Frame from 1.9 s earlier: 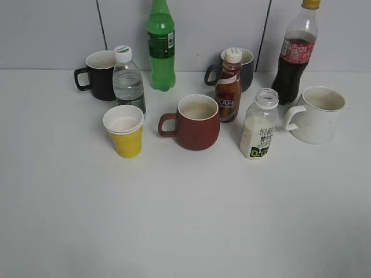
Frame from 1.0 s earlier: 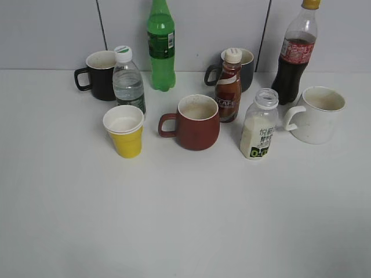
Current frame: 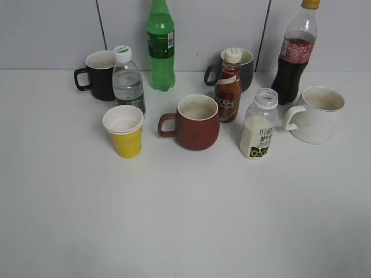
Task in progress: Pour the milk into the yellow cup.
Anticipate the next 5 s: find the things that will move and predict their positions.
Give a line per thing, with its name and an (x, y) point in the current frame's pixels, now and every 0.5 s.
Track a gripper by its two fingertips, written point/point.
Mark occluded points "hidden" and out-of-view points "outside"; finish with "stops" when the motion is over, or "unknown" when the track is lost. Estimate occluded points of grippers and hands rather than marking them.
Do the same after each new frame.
yellow paper cup: (125, 131) (125, 131) (125, 131) (125, 131) (125, 131) (125, 131) (129, 128) (137, 121) (137, 120) (133, 122) (125, 120)
robot's left gripper: outside outside outside (51, 96)/(64, 98) (63, 132)/(83, 140) (92, 133)/(115, 146) (116, 129)/(135, 143) (131, 118)/(149, 131) (138, 114)/(155, 128) (139, 119)/(150, 127) (131, 119)/(143, 128)
robot's right gripper: outside outside (369, 44)/outside (299, 76)/(329, 70) (271, 127)/(296, 118) (263, 145)/(287, 136) (262, 146)/(287, 136) (262, 146)/(288, 136) (262, 145)/(288, 136) (260, 137)/(286, 127) (248, 132)/(274, 123)

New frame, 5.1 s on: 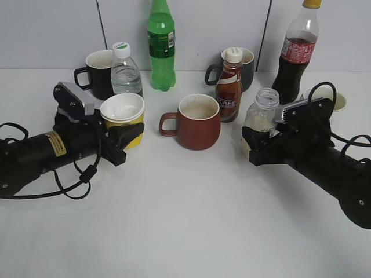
yellow paper cup: (123, 120) (124, 119) (128, 119) (149, 119) (174, 132) (185, 134) (188, 132) (191, 137) (192, 139) stops
milk bottle: (260, 125) (262, 123) (262, 118) (248, 88) (231, 76) (226, 79) (224, 79) (223, 78) (222, 76) stops
robot's left gripper: (129, 118)/(141, 127) (130, 115)/(141, 125) (133, 116)/(144, 126) (155, 113)/(166, 125) (180, 129)/(192, 143) (192, 128)/(204, 142) (193, 129)/(204, 143) (198, 136)/(208, 152) stops
robot's right gripper: (246, 131)/(272, 123) (241, 130)/(262, 123) (242, 128)/(261, 122) (235, 88)/(254, 73) (211, 87)/(222, 63) (213, 89)/(218, 62) (214, 85)/(215, 59) (214, 82)/(212, 56) (214, 79)/(211, 54) (214, 78)/(210, 53) (213, 74)/(209, 49)

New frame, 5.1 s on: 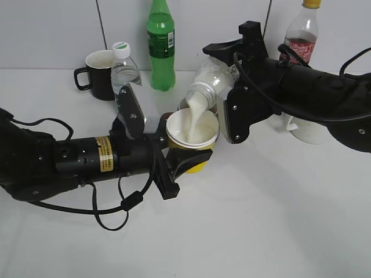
yellow paper cup: (192, 140) (192, 140) (190, 136) (174, 131) (142, 127) (118, 125) (120, 128) (126, 132) (125, 133) (124, 135) (122, 136)
milk bottle: (220, 74) (220, 74) (224, 70) (228, 61) (239, 62) (270, 93) (270, 107) (269, 111) (266, 113) (262, 117) (259, 121)
robot's left gripper: (199, 137)/(209, 153) (199, 137)/(209, 153) (200, 134)/(211, 150) (186, 123)/(196, 138) (144, 129)/(155, 140) (123, 124)/(136, 132) (125, 125)/(137, 133) (129, 131)/(142, 139) (122, 131)/(142, 142) (114, 141)/(135, 152) (103, 141)/(125, 153)
robot's right gripper: (213, 74)/(209, 49) (213, 74)/(209, 49) (210, 75)/(212, 48) (207, 61)/(223, 36) (214, 57)/(235, 43) (251, 104)/(271, 98) (245, 120)/(265, 113) (245, 119)/(264, 113) (245, 121)/(264, 113) (239, 127)/(258, 120) (238, 130)/(259, 122)

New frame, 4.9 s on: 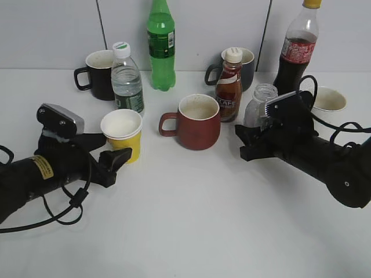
robot's left gripper: (106, 140)/(128, 151) (94, 141)/(117, 154) (64, 142)/(91, 150) (3, 162)/(38, 165) outside outside outside outside outside stops
robot's right gripper: (239, 129)/(258, 121) (238, 133)/(261, 123) (247, 136)/(271, 128) (286, 125)/(317, 117) (326, 174)/(354, 160) outside outside outside outside outside outside

